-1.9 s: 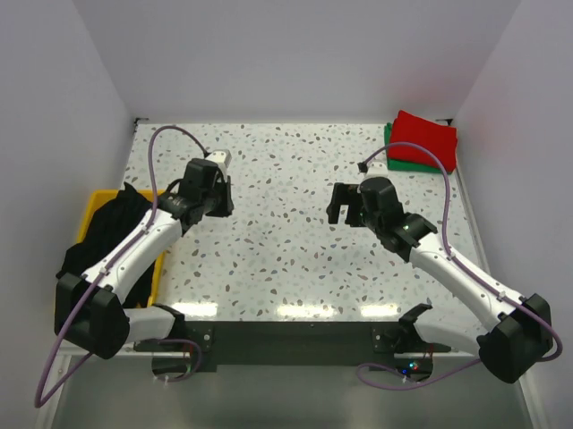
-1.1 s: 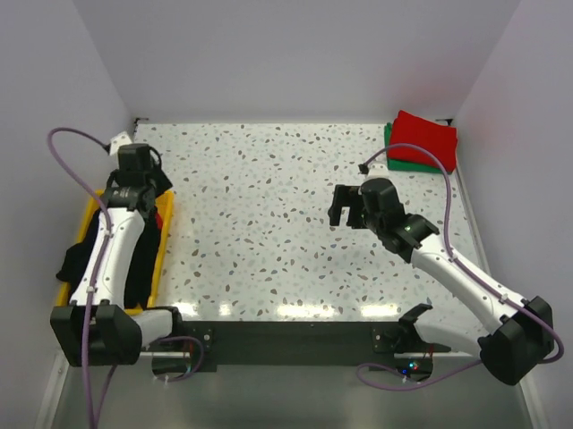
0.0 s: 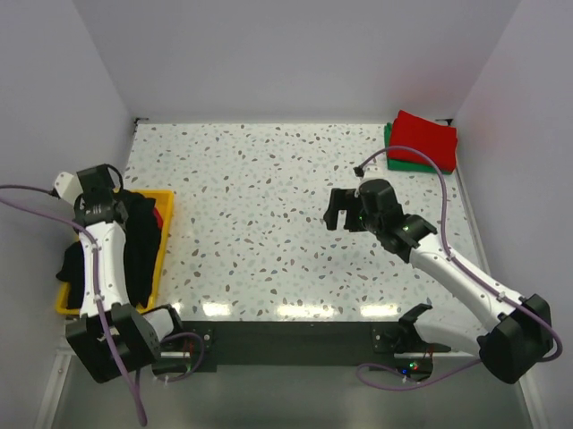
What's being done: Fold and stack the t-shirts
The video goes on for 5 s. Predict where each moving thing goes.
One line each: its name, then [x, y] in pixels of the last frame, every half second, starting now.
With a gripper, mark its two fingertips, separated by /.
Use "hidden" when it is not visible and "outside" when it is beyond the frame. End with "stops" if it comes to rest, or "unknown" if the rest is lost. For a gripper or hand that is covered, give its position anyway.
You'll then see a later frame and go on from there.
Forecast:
black t-shirt with white label: [114, 244] [121, 186] [233, 152] [280, 234] [285, 233] [288, 222] [292, 212] [296, 198] [301, 139] [283, 143] [244, 209]
robot's left gripper: [115, 210]/[115, 210] [97, 100]/[97, 100] [213, 90]/[213, 90] [274, 207]/[285, 205] [233, 242]/[247, 236] [219, 248]/[235, 239] [225, 234]/[225, 234] [216, 211]/[216, 211] [204, 79]/[204, 79] [169, 66]/[169, 66] [226, 118]/[226, 118]
robot's right gripper: [325, 216]/[354, 215] [323, 218]/[352, 216] [323, 218]/[353, 216] [333, 228]/[363, 228] [326, 244]/[350, 245] [330, 249]/[336, 250] [365, 186]/[366, 186] [369, 171]/[370, 171] [399, 86]/[400, 87] [402, 101]/[405, 102] [355, 155]/[369, 159]

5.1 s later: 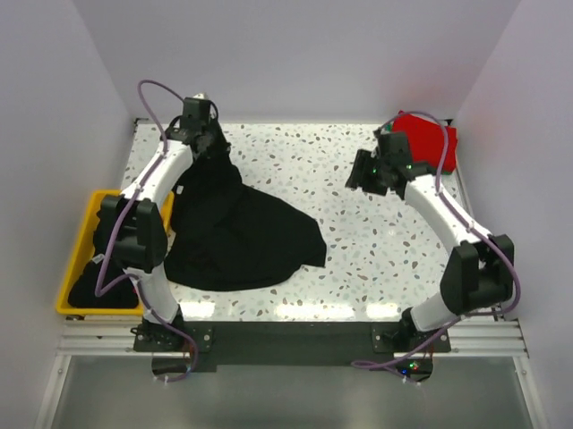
black t-shirt with white label: [233, 227] [232, 223] [232, 223] [232, 225] [237, 222] [245, 213] [255, 201] [240, 189] [248, 194] [293, 214] [294, 214]
robot's left gripper: [228, 146]/[228, 146] [226, 126]/[226, 126] [223, 130]/[223, 130] [219, 143]/[219, 143] [215, 145]/[215, 145] [207, 138]/[207, 138] [161, 115]/[161, 115] [111, 69]/[111, 69] [211, 85]/[211, 85] [232, 151]/[246, 140] [205, 222]/[217, 211]
robot's right gripper: [346, 184]/[362, 187] [259, 260]/[274, 249] [209, 284]/[221, 267] [199, 287]/[209, 270] [214, 273]/[214, 273] [251, 224]/[251, 224] [346, 190]/[346, 190] [385, 170]/[385, 170] [365, 140]/[366, 140] [371, 147]/[388, 155] [374, 209]/[393, 217]

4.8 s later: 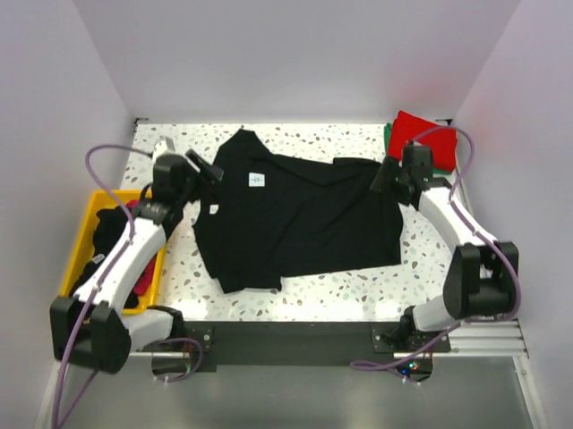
robot's left gripper: [207, 183]/[220, 171] [205, 252]/[217, 241] [206, 265]/[218, 252] [211, 275]/[222, 262] [219, 268]/[220, 268] [201, 249]/[201, 249] stops
robot's right gripper: [372, 187]/[390, 196] [381, 222]/[401, 230] [387, 230]/[408, 239] [388, 232]/[409, 242] [387, 236]/[406, 245] [374, 242]/[392, 247] [359, 248]/[368, 249] [377, 253]/[383, 254] [396, 252]/[404, 257] [387, 267]/[400, 276] [385, 269]/[397, 277]

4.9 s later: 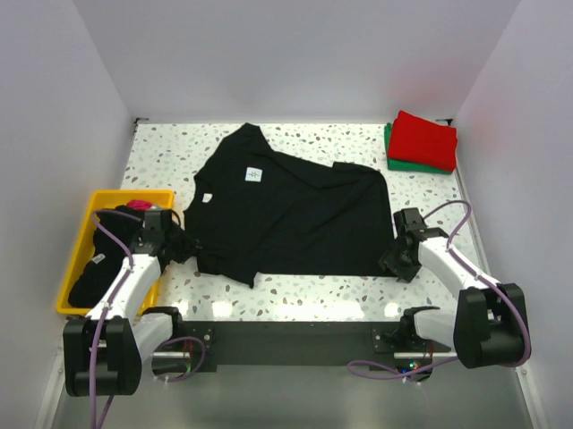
black t-shirt with white label: [286, 212] [285, 209] [276, 179] [243, 182] [250, 148] [276, 92] [279, 155] [278, 190] [279, 198] stops
robot's left gripper: [199, 247]/[199, 247] [198, 243]/[198, 243] [161, 144]/[161, 144] [101, 86]/[101, 86] [146, 44]/[146, 44] [151, 14]/[151, 14] [193, 179]/[193, 179] [194, 232]/[194, 232] [194, 255]/[198, 250] [194, 260]/[210, 244] [189, 264]/[207, 246]
robot's right gripper: [384, 270]/[397, 279] [390, 260]/[391, 260] [402, 170]/[402, 170] [436, 126]/[436, 126] [411, 85]/[411, 85] [409, 40]/[409, 40] [383, 193]/[383, 193] [382, 239]/[383, 239] [387, 243]/[387, 243] [381, 240]/[389, 246] [309, 253]/[319, 251]

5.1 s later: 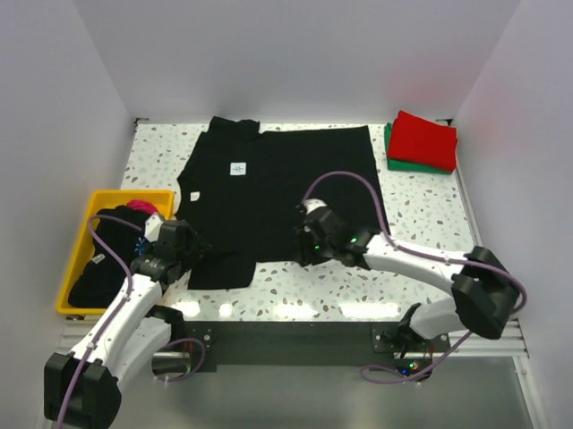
robot's left gripper: [187, 263]/[206, 244] [153, 214]/[174, 190] [140, 200]/[162, 177] [153, 213]/[175, 192] [173, 230]/[193, 211] [186, 244]/[203, 226] [191, 255]/[206, 238] [194, 258]/[206, 243] [196, 258]/[205, 246] [197, 261]/[206, 249] [199, 266]/[211, 251]
robot's right gripper: [296, 259]/[306, 256] [217, 281]/[224, 273] [203, 290]/[210, 281] [208, 282]/[209, 281] [221, 284]/[221, 284] [225, 263]/[225, 263] [229, 256]/[229, 256] [236, 253]/[236, 253] [239, 252]/[239, 252] [242, 247]/[242, 247] [242, 245]/[242, 245]

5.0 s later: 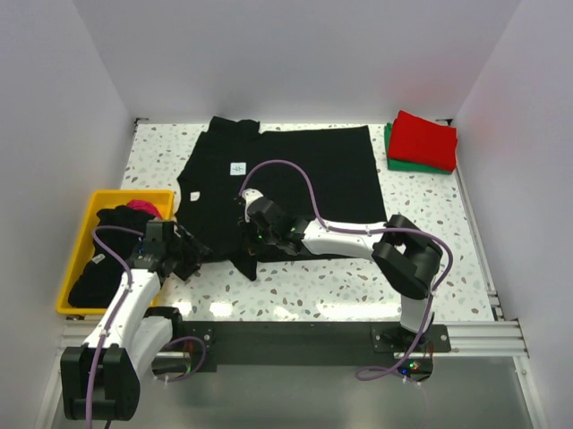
black t-shirt with white label: [280, 197] [280, 197] [280, 197] [280, 197] [280, 197] [280, 197] [280, 197] [279, 201] [279, 194] [277, 188] [277, 185]
robot's left gripper: [199, 266]/[211, 251] [206, 257]/[209, 253] [208, 255]/[208, 255] [206, 253]/[206, 253] [206, 252]/[206, 252] [205, 252]/[205, 252] [203, 254]/[203, 254] [196, 254]/[196, 254] [197, 238]/[197, 238] [201, 210]/[201, 210] [197, 205]/[197, 205]
robot's right gripper: [242, 245]/[242, 245] [244, 247]/[244, 247] [246, 253]/[248, 252] [330, 229]/[341, 231] [399, 247]/[406, 253] [389, 250]/[396, 255] [392, 249]/[392, 249] [396, 253]/[396, 253] [386, 236]/[386, 236] [378, 209]/[378, 209] [378, 202]/[378, 202]

